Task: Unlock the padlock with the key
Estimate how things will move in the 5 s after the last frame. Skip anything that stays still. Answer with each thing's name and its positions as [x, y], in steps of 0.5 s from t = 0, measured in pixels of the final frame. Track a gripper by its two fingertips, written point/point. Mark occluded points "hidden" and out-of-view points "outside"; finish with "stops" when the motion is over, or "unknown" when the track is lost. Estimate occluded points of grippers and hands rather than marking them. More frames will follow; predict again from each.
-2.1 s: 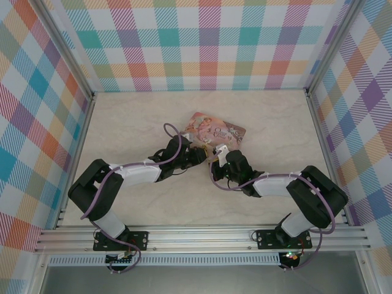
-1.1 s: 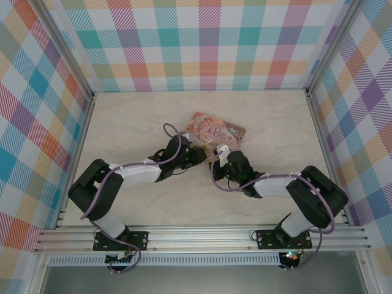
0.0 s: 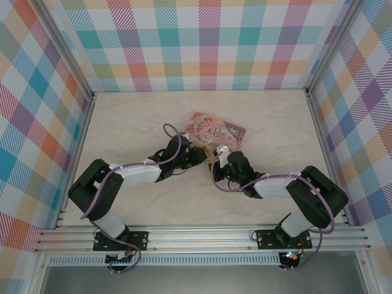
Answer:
robot's right gripper: [209, 163]/[209, 163] [210, 163]/[210, 163] [209, 163]/[210, 162] [209, 161]/[210, 161] [210, 160]/[210, 160] [209, 158]/[209, 158] [210, 157]/[210, 157] [210, 156]/[210, 156] [209, 155]/[209, 154] [208, 154]/[209, 154] [211, 163]/[211, 163]

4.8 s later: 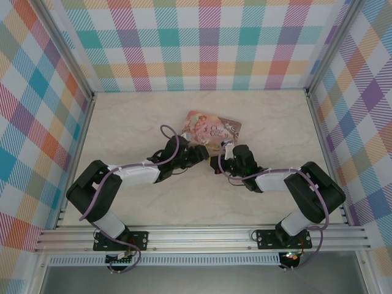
small blue padlock: [206, 152] [206, 160] stops
robot's left gripper: [201, 156]/[207, 152] [192, 161]/[201, 155] [197, 167]/[201, 161] [202, 164]/[205, 159] [204, 161]/[205, 159] stops
robot's right gripper: [210, 158]/[210, 158] [210, 164]/[210, 164] [207, 164]/[207, 165] [207, 164]/[207, 164] [208, 164]/[208, 164] [212, 160]/[218, 162] [211, 161]/[220, 152] [211, 172]/[216, 156] [209, 171]/[211, 162] [210, 166]/[212, 160] [209, 165]/[210, 161]

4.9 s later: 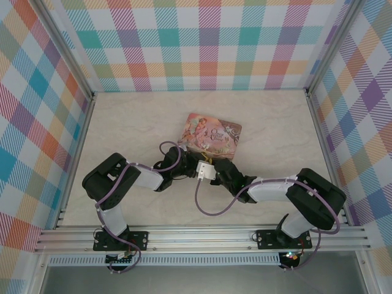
pink illustrated tin box: [210, 139] [210, 139] [210, 137] [210, 137] [210, 138] [209, 138] [209, 138] [209, 138] [206, 138] [202, 138] [202, 140]
robot's left gripper: [206, 160]/[206, 158] [206, 160]/[206, 158] [206, 159]/[206, 157] [206, 159]/[206, 158] [206, 160]/[207, 158] [203, 166]/[207, 157] [178, 158]/[187, 143] [167, 134]/[180, 123] [180, 136]/[192, 126] [176, 151]/[188, 141] [165, 146]/[179, 136]
robot's right gripper: [209, 166]/[211, 161] [209, 164]/[209, 163] [209, 162]/[209, 162] [207, 163]/[207, 163] [206, 168]/[216, 161] [218, 157]/[233, 150] [230, 149]/[248, 149] [229, 143]/[244, 149] [222, 135]/[235, 140] [213, 129]/[226, 132] [227, 133]/[245, 129]

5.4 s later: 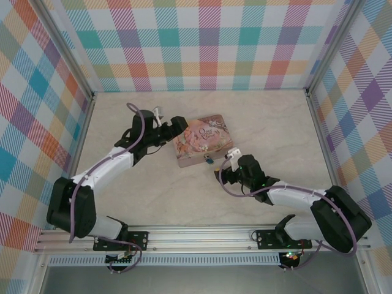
small blue padlock: [209, 159] [209, 159] [209, 159] [209, 159] [208, 158] [208, 157] [216, 153] [218, 150] [216, 157] stops
robot's left gripper: [174, 133]/[187, 124] [189, 127]/[200, 119] [191, 127]/[203, 119] [192, 128]/[203, 121] [191, 131]/[203, 123] [191, 131]/[202, 123] [191, 136]/[203, 129] [194, 140]/[206, 133] stops
robot's right gripper: [218, 169]/[234, 160] [211, 171]/[222, 161] [208, 166]/[218, 155] [207, 165]/[214, 158] [208, 164]/[210, 161] [208, 161]/[208, 160] [217, 156]/[218, 156] [220, 155]/[220, 154] [221, 166]/[230, 164] [222, 162]/[230, 160] [218, 160]/[222, 159]

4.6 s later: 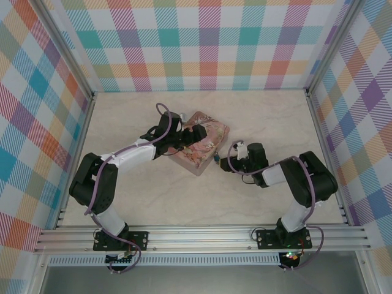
small blue padlock: [216, 157] [216, 157] [217, 156] [219, 155] [220, 153] [220, 151] [220, 147] [220, 141] [222, 136] [225, 131] [227, 131]
robot's left gripper: [192, 141]/[205, 134] [192, 141]/[205, 134] [192, 141]/[206, 134] [197, 140]/[211, 134] [201, 147]/[215, 141] [203, 146]/[215, 140] [203, 146]/[216, 140] [204, 146]/[216, 140] [205, 146]/[216, 140] [204, 146]/[216, 139] [199, 147]/[211, 140]
robot's right gripper: [220, 161]/[226, 159] [217, 159]/[221, 158] [218, 159]/[219, 159] [220, 157]/[220, 157] [222, 155]/[222, 155] [223, 152]/[223, 152] [223, 150]/[224, 150] [222, 145]/[223, 145] [222, 144]/[222, 144] [223, 138]/[223, 139] [229, 133]/[229, 133]

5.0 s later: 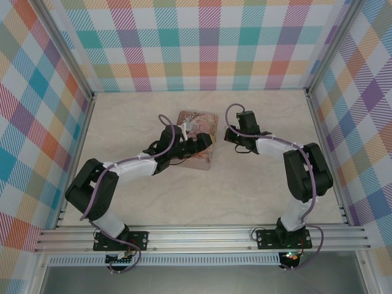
pink illustrated tin box: [195, 140] [183, 138] [175, 138] [175, 138] [175, 138] [175, 138] [175, 138] [175, 138] [176, 137] stops
small blue padlock: [227, 131] [230, 142] [223, 168] [222, 171] stops
small silver key: hidden [230, 150] [224, 176] [221, 178] stops
robot's left gripper: [199, 147]/[211, 140] [177, 143]/[189, 135] [160, 137]/[175, 129] [157, 138]/[172, 130] [152, 138]/[168, 130] [125, 138]/[144, 128] [111, 158]/[133, 151] [118, 156]/[140, 151] [127, 149]/[148, 148] [129, 147]/[149, 147] [126, 144]/[146, 143]
robot's right gripper: [228, 133]/[229, 133] [232, 145]/[232, 145] [226, 171]/[226, 171] [222, 173]/[224, 174] [227, 166]/[233, 169] [251, 146]/[270, 151] [269, 151]/[290, 156] [265, 146]/[285, 148] [261, 139]/[280, 139] stops

